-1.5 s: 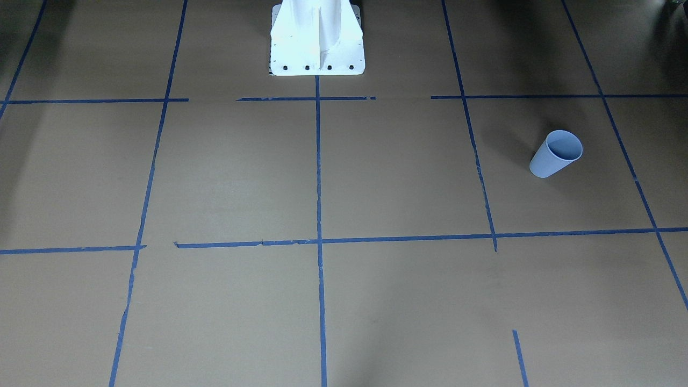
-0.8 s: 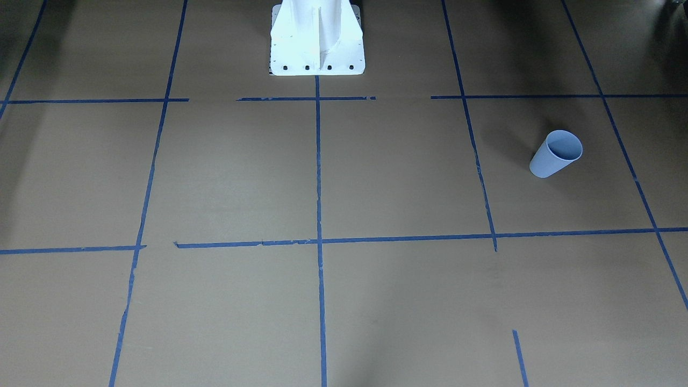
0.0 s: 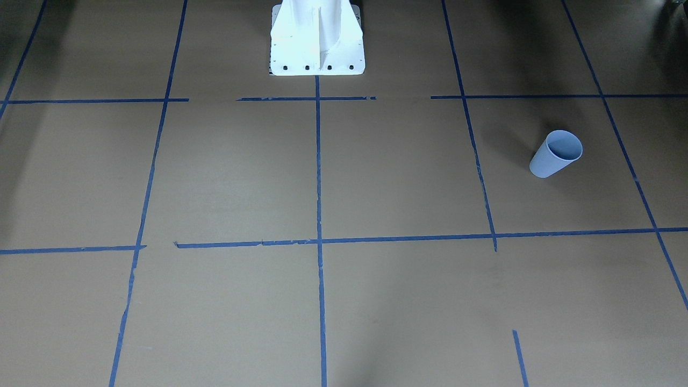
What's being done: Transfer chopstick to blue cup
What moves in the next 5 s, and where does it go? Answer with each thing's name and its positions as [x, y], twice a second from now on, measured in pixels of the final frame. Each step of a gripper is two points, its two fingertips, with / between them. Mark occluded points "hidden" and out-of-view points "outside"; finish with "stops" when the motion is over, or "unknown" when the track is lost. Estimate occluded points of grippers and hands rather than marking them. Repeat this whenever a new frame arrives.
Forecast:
blue cup: [556, 154] [556, 154] [556, 154] [556, 154] [556, 154] [556, 154] [552, 154] [520, 152] [465, 147] [415, 149] [366, 156]
robot's left gripper: outside outside [657, 128]/[618, 125] [618, 135]/[581, 135] [604, 145]/[569, 144] [592, 147]/[558, 146] [575, 153]/[559, 153] [560, 150]/[559, 150] [509, 142]/[507, 142] [393, 149]/[391, 149] [349, 163]/[347, 163]

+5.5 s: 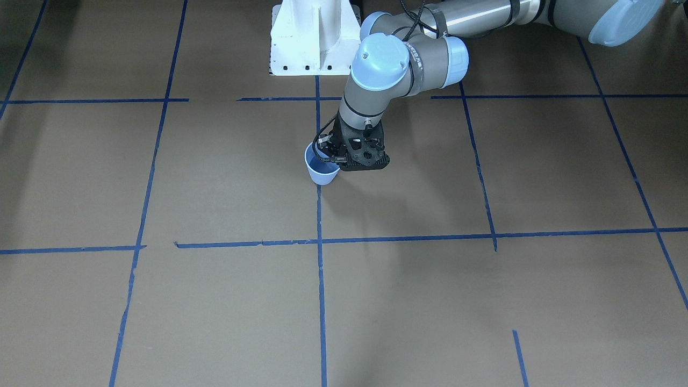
robot's left gripper: [342, 160]/[340, 160] [348, 158]/[329, 159] [374, 160]/[334, 162] [426, 147]/[382, 148] [436, 145]/[392, 146] [438, 145]/[395, 146] [438, 145]/[394, 146] [436, 143]/[392, 144] [435, 141]/[391, 141] stops

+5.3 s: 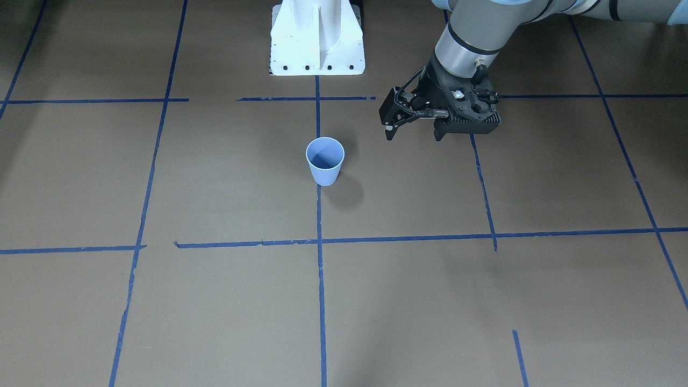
pink chopstick: hidden hidden hidden hidden hidden [283, 117] [300, 119] [318, 120] [324, 124] [326, 128] [328, 133]
robot's left gripper: [433, 138]/[389, 138] [437, 138]/[393, 138] [489, 142]/[444, 140] [580, 151]/[533, 146] [643, 150]/[593, 143] [664, 148]/[615, 140] [667, 151]/[618, 144] [668, 151]/[619, 144] [668, 151]/[619, 145] [669, 152]/[620, 146] [674, 151]/[626, 145]
robot's right gripper: outside outside outside [9, 149]/[5, 148] [185, 124]/[181, 124] [281, 90]/[277, 90] [324, 87]/[320, 86] [326, 96]/[322, 95] [335, 109]/[314, 107] [327, 114]/[284, 110] [231, 128]/[184, 123]

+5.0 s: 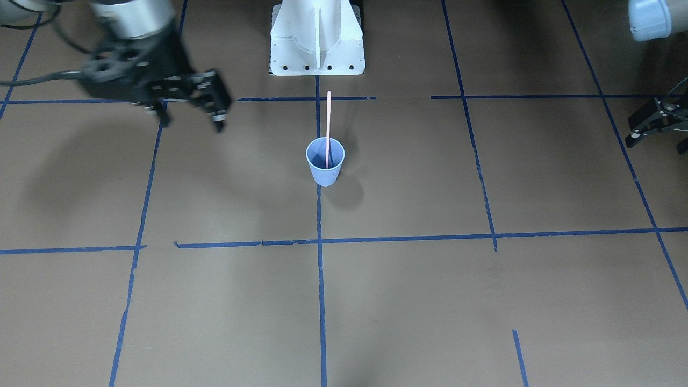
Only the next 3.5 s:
robot's left gripper: [676, 151]/[627, 145] outside/[678, 144] outside stops
robot's right gripper: [221, 130]/[174, 125] [65, 150]/[10, 149] outside outside outside outside stops

